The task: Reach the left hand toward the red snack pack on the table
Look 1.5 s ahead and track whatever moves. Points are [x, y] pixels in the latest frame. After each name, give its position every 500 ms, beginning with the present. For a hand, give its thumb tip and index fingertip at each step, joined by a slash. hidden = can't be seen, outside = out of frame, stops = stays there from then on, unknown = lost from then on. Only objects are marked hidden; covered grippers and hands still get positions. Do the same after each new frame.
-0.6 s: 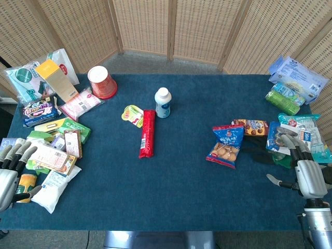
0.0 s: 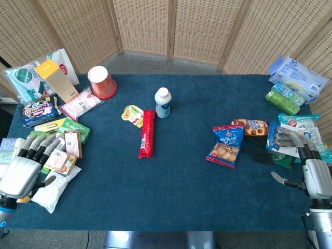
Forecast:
left robot hand: [55, 177]/[60, 139] [96, 146]/[118, 130] [132, 144]/[147, 133] [147, 148]/[162, 137]
right robot hand: [272, 173]/[290, 133] [278, 171]/[301, 130] stops

